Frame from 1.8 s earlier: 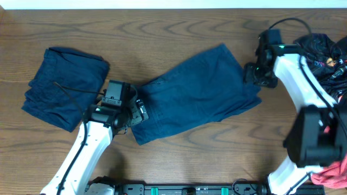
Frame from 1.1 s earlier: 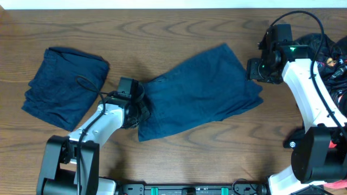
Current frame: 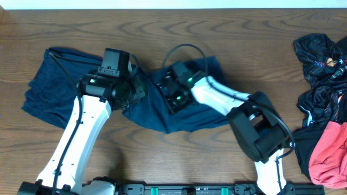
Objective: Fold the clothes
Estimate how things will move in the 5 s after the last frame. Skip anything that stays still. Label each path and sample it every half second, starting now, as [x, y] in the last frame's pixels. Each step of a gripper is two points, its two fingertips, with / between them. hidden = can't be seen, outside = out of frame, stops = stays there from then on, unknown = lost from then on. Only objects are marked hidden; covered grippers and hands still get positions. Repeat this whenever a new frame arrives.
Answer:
navy blue shorts: [182, 98] [178, 100] [178, 100] [182, 98] [187, 97] [190, 96] [190, 96] [190, 96] [190, 96] [190, 96] [192, 88]
robot's left gripper: [140, 93]/[140, 93] [138, 94]/[139, 93] [137, 94]/[137, 93] [149, 81]/[149, 81] [186, 87]/[188, 86] [176, 79]/[187, 78] [149, 74]/[161, 70] [155, 96]/[167, 93] [152, 93]/[164, 90] [151, 96]/[163, 93] [151, 96]/[163, 93]
robot's right gripper: [166, 110]/[166, 110] [164, 102]/[167, 101] [211, 83]/[215, 83] [211, 99]/[214, 98] [210, 100]/[214, 100] [227, 104]/[230, 103] [219, 75]/[222, 74] [198, 114]/[201, 114] [209, 90]/[222, 89] [211, 85]/[224, 85] [211, 79]/[211, 79]

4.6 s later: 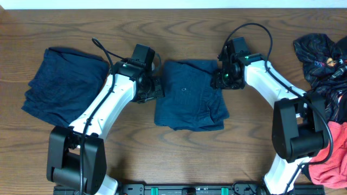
navy blue shorts: [190, 96] [193, 87] [195, 77] [197, 70] [197, 70] [196, 69] [191, 66] [197, 64] [198, 65] [192, 80] [195, 103]
robot's left gripper: [151, 96]/[163, 93] [151, 96]/[163, 93] [151, 96]/[163, 93] [152, 90]/[164, 87] [151, 53]/[165, 52] [148, 65]/[161, 65] [154, 92]/[157, 92] [152, 60]/[170, 61] [155, 51]/[171, 53] [163, 91]/[165, 91] [151, 92]/[174, 90]
robot's right gripper: [212, 84]/[222, 84] [210, 79]/[210, 79] [197, 41]/[197, 41] [202, 44]/[213, 42] [211, 67]/[221, 66] [205, 83]/[214, 82] [212, 71]/[222, 70] [223, 68]/[236, 65] [234, 73]/[250, 70] [235, 79]/[251, 77] [243, 81]/[259, 79]

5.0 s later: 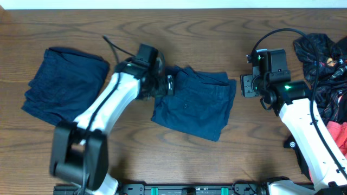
navy blue shorts: [195, 103] [195, 103] [195, 103] [145, 68] [86, 76] [69, 83] [65, 87] stops
robot's left gripper: [151, 92]/[174, 90] [154, 88]/[176, 87] [174, 89]/[175, 90] [139, 60]/[140, 60] [41, 77]/[41, 76] [30, 109]/[41, 93] [26, 78]/[47, 57] [100, 95]/[128, 92] [63, 122]/[103, 122] [58, 154]/[99, 155] [73, 168]/[109, 168]
robot's right gripper: [243, 81]/[259, 79] [241, 82]/[258, 80] [241, 82]/[257, 80] [241, 83]/[257, 81] [241, 84]/[257, 82] [241, 84]/[257, 83] [231, 79]/[258, 76] [244, 76]/[271, 80] [276, 93]/[313, 95] [280, 105]/[317, 108] [269, 136]/[304, 139]

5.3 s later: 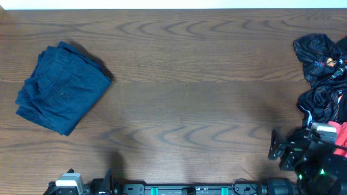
robot's left gripper: [74, 169]/[110, 170] [74, 169]/[110, 169] [74, 169]/[110, 169] [74, 169]/[110, 169] [74, 169]/[110, 169] [74, 169]/[110, 169] [74, 168]/[110, 168] [81, 137]/[114, 137] [93, 115]/[121, 115] [91, 109]/[120, 110] [90, 110]/[120, 110]
robot's right gripper: [274, 128]/[309, 132] [260, 109]/[293, 108] [255, 110]/[286, 108] [260, 108]/[293, 108] stops

